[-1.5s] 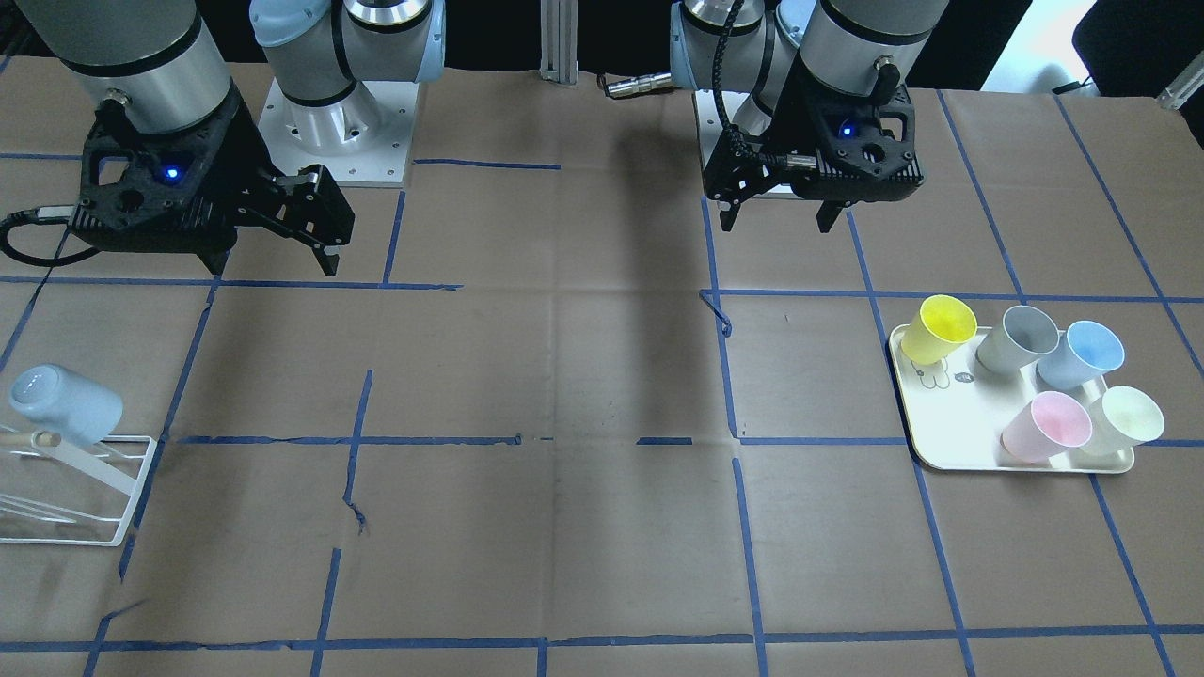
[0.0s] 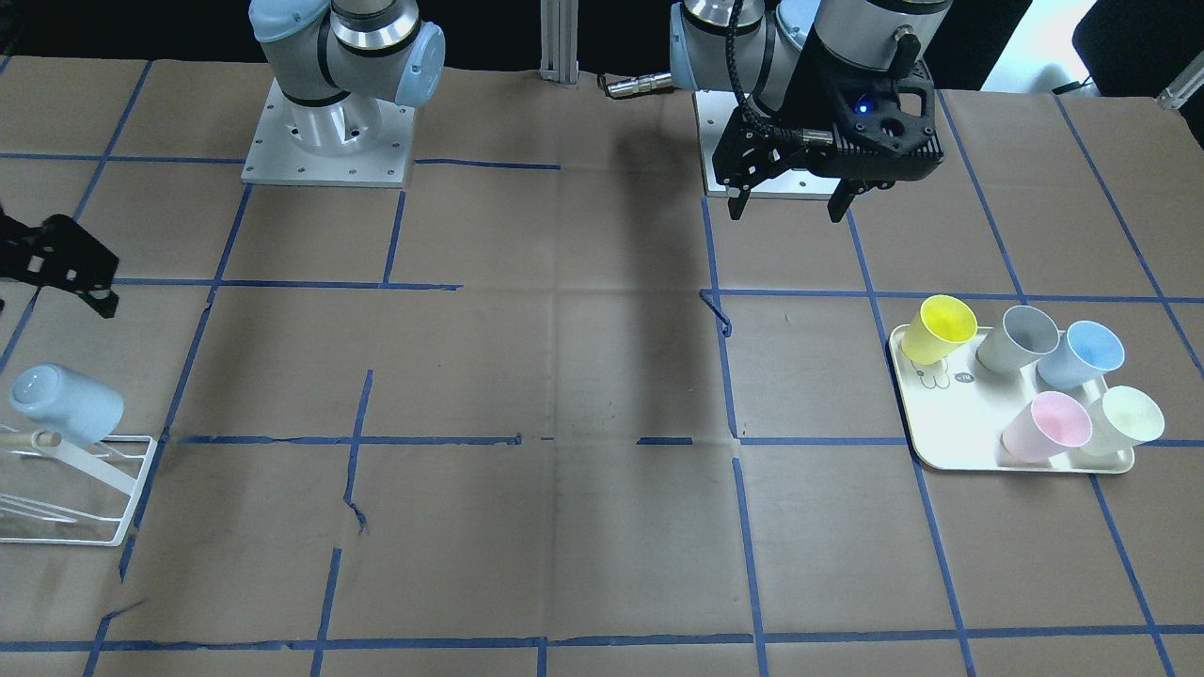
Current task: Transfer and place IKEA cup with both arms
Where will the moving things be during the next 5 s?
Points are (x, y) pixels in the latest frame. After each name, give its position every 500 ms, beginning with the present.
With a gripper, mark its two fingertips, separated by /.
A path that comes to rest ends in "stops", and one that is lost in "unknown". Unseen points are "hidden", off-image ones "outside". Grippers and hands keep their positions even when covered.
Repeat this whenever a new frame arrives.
light blue plastic cup: (68, 404) (68, 404) (68, 404) (68, 404) (65, 404) (63, 404) (49, 402) (25, 396) (11, 375) (90, 323) (233, 261)
robot's left gripper: (826, 218)/(736, 215) (825, 214)/(735, 211) (826, 214)/(736, 211) (828, 214)/(737, 211) (829, 214)/(738, 212) (828, 212)/(737, 209) (819, 209)/(729, 204) (798, 210)/(710, 201) (795, 210)/(707, 202) (820, 215)/(735, 198) (811, 205)/(746, 170)
robot's right gripper: (113, 308)/(8, 311) (22, 347)/outside (51, 380)/outside (96, 382)/(12, 392) (108, 385)/(25, 394) (96, 394)/(17, 403) (74, 397)/(12, 402) (41, 394)/outside (9, 364)/outside (58, 316)/outside (245, 236)/(223, 265)

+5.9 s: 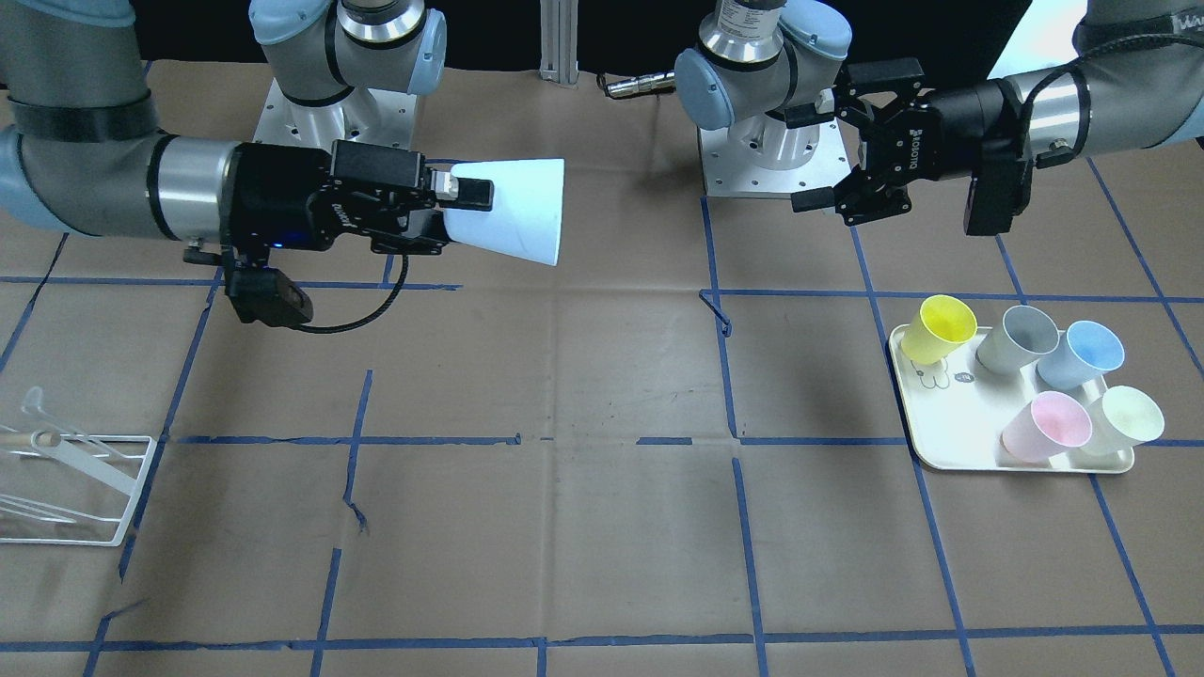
light blue plastic cup: (504, 211) (527, 210) (550, 209) (563, 209) (563, 209) (564, 209) (565, 209) (568, 209) (571, 209) (597, 222) (639, 246)
robot's left gripper: (787, 200)/(782, 124) (760, 205)/(776, 132) (697, 192)/(709, 125) (651, 215)/(647, 154) (632, 217)/(624, 151) (629, 214)/(619, 142) (602, 200)/(590, 143) (587, 177)/(585, 170) (588, 177)/(587, 173) (592, 175)/(592, 172) (624, 187)/(623, 184)
robot's right gripper: (493, 196)/(495, 227) (551, 198)/(551, 230) (553, 196)/(553, 229) (554, 195)/(554, 227) (554, 195)/(555, 227) (555, 194)/(556, 227) (556, 193)/(557, 226) (557, 193)/(557, 226) (549, 187)/(550, 229) (513, 189)/(517, 238) (412, 222)/(398, 269)

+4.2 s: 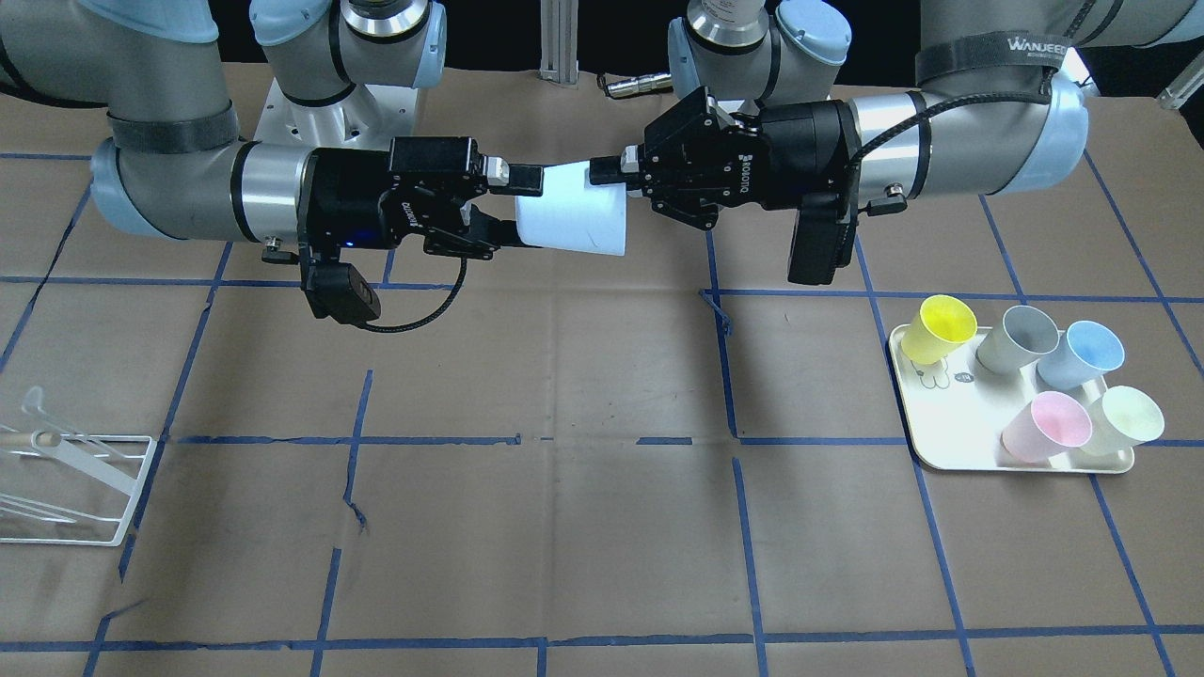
light blue plastic cup: (572, 209) (614, 232) (656, 255) (703, 282) (814, 356) (885, 377) (956, 398) stops
robot's left gripper: (588, 176)/(587, 173) (603, 177)/(603, 174) (637, 200)/(636, 198) (699, 261)/(697, 259) (790, 336)/(788, 335) (895, 380)/(892, 381) (945, 396)/(943, 396) (944, 402)/(941, 402) (946, 401)/(942, 402) (950, 402)/(935, 404) (975, 401)/(931, 408)
robot's right gripper: (541, 183)/(544, 231) (466, 199)/(466, 249) (387, 241)/(358, 284) (346, 272)/(268, 299) (317, 293)/(212, 299) (303, 299)/(197, 300) (307, 294)/(204, 290) stops

